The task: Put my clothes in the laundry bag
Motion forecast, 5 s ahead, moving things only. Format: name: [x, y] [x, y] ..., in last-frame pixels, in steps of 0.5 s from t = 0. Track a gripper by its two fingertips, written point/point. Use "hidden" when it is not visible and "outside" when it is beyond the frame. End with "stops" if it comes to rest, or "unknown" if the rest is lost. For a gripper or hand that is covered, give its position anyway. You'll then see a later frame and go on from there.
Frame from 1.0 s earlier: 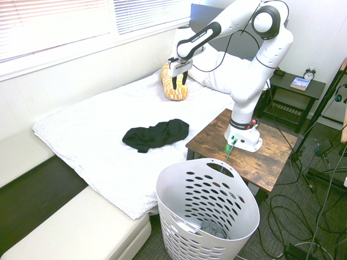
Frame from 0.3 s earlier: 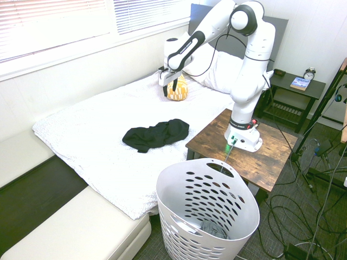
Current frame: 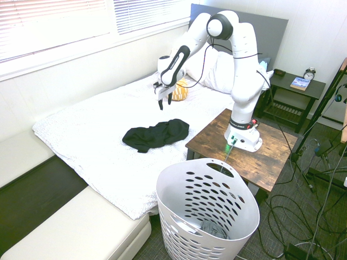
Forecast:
black garment: [156, 135] [156, 135] [156, 136] [156, 136] [156, 136] [157, 136] [157, 131] [154, 114] [153, 99] [160, 106] [185, 127]
robot gripper: [162, 110]/[169, 105] [167, 126]/[174, 121] [172, 138]/[179, 132] [171, 140]/[178, 134] [174, 137]/[176, 135] [176, 135]/[177, 133] [173, 113]/[174, 112] [161, 82]/[163, 80] [157, 61]/[158, 59] [170, 61]/[170, 59] [198, 78]/[197, 76]

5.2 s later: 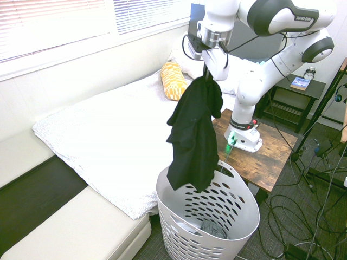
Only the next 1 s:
black garment: [195, 135] [219, 170] [207, 165]
robot gripper: [209, 85]/[208, 83] [224, 127]/[222, 125] [217, 126]/[215, 123]

